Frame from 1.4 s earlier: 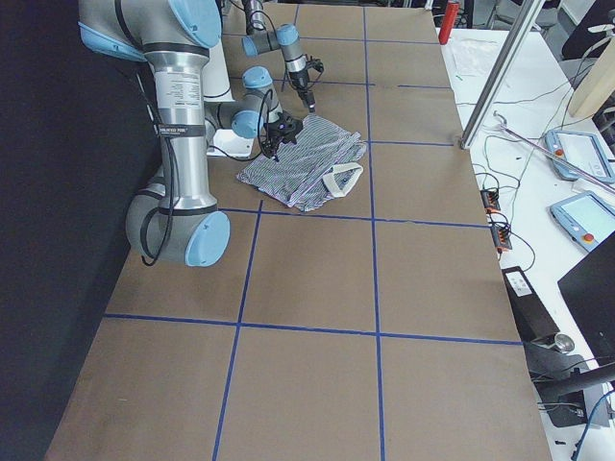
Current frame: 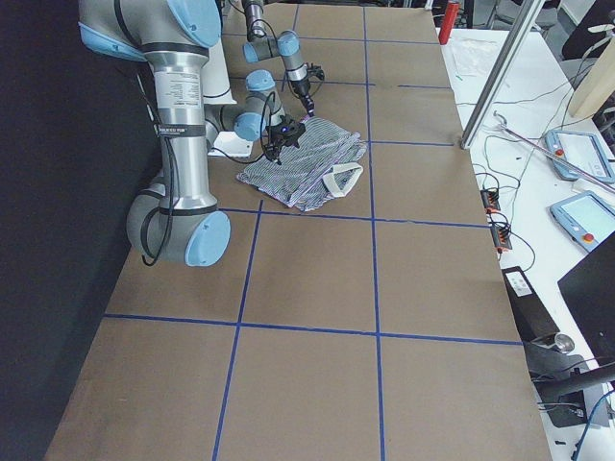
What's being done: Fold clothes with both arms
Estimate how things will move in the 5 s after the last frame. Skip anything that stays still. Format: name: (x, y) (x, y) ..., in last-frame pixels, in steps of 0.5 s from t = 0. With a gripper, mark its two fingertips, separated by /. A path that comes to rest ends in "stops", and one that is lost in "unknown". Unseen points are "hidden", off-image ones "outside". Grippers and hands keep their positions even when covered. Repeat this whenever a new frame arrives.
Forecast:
striped shirt with white collar: (307, 163) (321, 153) (334, 143) (346, 135) stops
robot's left gripper: (312, 117)/(313, 117) (324, 104)/(324, 104) (364, 98)/(365, 98) (402, 101)/(402, 102) (386, 90)/(389, 93) (368, 78)/(370, 80) stops
robot's right gripper: (297, 148)/(281, 164) (297, 148)/(281, 164) (301, 144)/(285, 160) (304, 138)/(287, 155) (311, 128)/(297, 145) (309, 128)/(303, 145) (306, 133)/(308, 147) (303, 134)/(306, 147) (300, 139)/(304, 151) (300, 146)/(305, 159) (303, 148)/(308, 161)

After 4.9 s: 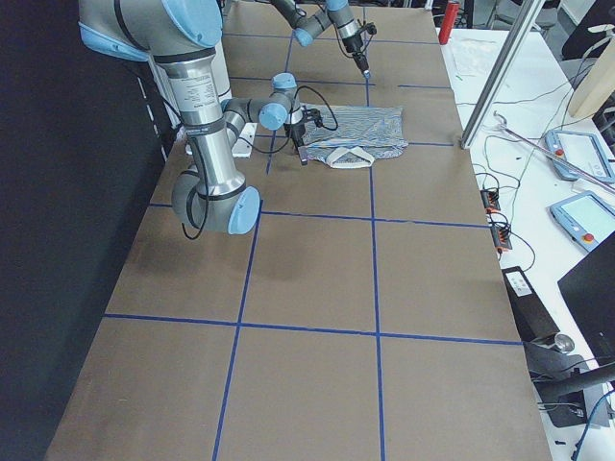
robot's right gripper: (301, 151)/(306, 164) (316, 136)/(321, 149) (325, 131)/(329, 143) (325, 140)/(330, 152) (327, 156)/(333, 168) (335, 150)/(341, 164) (353, 135)/(358, 148) (361, 142)/(366, 155) (371, 159)/(378, 172) (369, 144)/(372, 159) (334, 129)/(325, 145)

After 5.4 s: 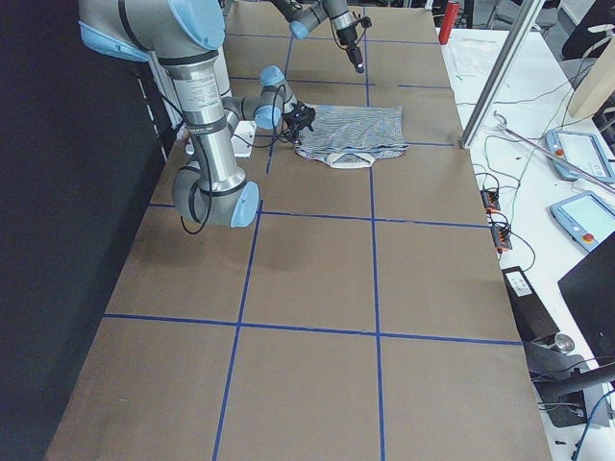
robot's left gripper: (359, 74)/(362, 75) (358, 74)/(361, 75) (358, 74)/(361, 75) (358, 74)/(361, 75) (358, 74)/(361, 75) (339, 78)/(343, 78) (312, 94)/(316, 96) (306, 101)/(310, 103) (300, 104)/(304, 106) stops
robot's right gripper: (310, 133)/(299, 145) (303, 140)/(292, 151) (308, 144)/(298, 153) (307, 145)/(298, 153) (302, 149)/(301, 149) (302, 145)/(301, 146) stops

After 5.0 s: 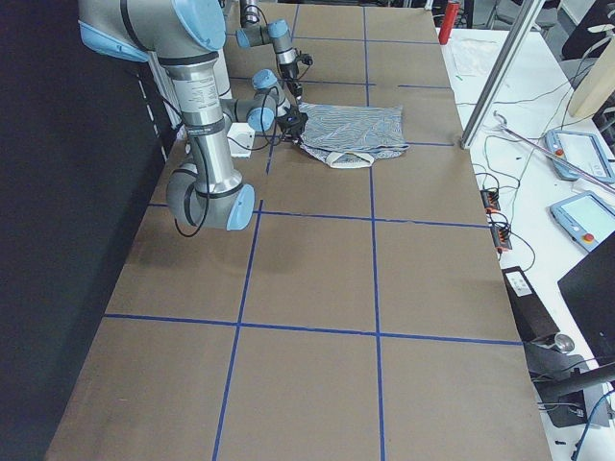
striped shirt with white collar: (350, 134) (341, 133) (333, 132) (342, 133) (349, 135) (355, 136) stops
robot's left gripper: (301, 106)/(301, 106) (294, 97)/(295, 97) (289, 82)/(290, 82) (317, 77)/(317, 77) (341, 80)/(341, 80) (367, 91)/(367, 91) (389, 88)/(393, 90) (374, 76)/(377, 79) (362, 37)/(360, 41) outside/(355, 1) outside
robot's right gripper: (302, 143)/(301, 144) (296, 139)/(295, 140) (292, 126)/(292, 127) (329, 123)/(328, 124) (358, 126)/(357, 126) (382, 132)/(381, 133) (412, 133)/(402, 145) (410, 150)/(399, 169) (411, 205)/(406, 231) (388, 268)/(391, 300) (361, 269)/(364, 301)

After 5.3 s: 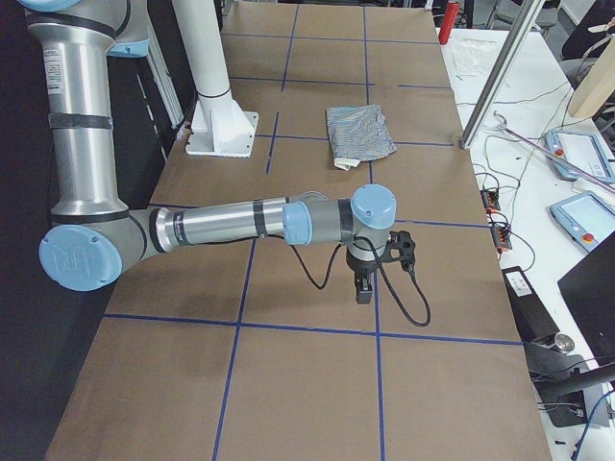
robot's left gripper: outside outside outside outside/(336, 1) outside outside/(322, 2) outside/(323, 3) outside/(326, 3) outside/(329, 3) outside/(332, 3) outside/(335, 5)
robot's right gripper: (356, 266)/(359, 298) (352, 268)/(356, 300) (345, 272)/(348, 304) (346, 274)/(349, 305) (345, 276)/(347, 308) (344, 276)/(347, 308) (344, 276)/(347, 308) (346, 275)/(349, 306) (352, 275)/(354, 307) (346, 279)/(350, 312) (341, 281)/(346, 314)

